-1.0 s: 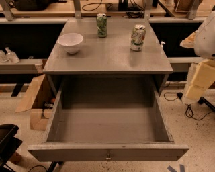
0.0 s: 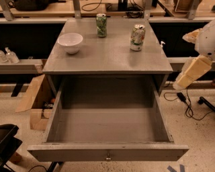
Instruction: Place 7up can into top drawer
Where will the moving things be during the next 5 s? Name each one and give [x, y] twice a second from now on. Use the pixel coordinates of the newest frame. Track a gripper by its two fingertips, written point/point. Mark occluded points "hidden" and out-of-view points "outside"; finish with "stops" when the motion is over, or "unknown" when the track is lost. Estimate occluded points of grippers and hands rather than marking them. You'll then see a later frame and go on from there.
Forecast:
white and green 7up can: [138, 38] [138, 38] [138, 38] [138, 38] [138, 38] [138, 38] [138, 38] [138, 38] [136, 38] [132, 38] [131, 38]
robot gripper: [175, 87]/[183, 38] [161, 73]/[177, 34] [146, 61]/[170, 30] [141, 55]/[168, 25] [139, 51]/[168, 24] [137, 40]/[165, 20] [134, 34]/[162, 18] [125, 35]/[152, 23] [120, 37]/[142, 28] [122, 35]/[134, 29] [124, 35]/[131, 29]

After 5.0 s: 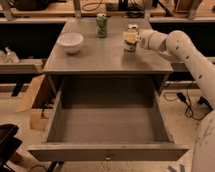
white and green 7up can: [131, 38] [133, 35] [135, 37] [132, 52] [126, 60] [118, 69] [103, 83] [88, 98] [81, 104] [81, 105] [81, 109]
robot gripper: [124, 35]/[131, 29] [124, 32]/[133, 26] [126, 34]/[136, 27] [122, 52]/[132, 41] [116, 61]/[127, 48] [109, 70]/[118, 57] [93, 85]/[102, 72] [77, 101]/[85, 87] [71, 107]/[78, 95] [71, 107]/[79, 95] [70, 109]/[78, 95]

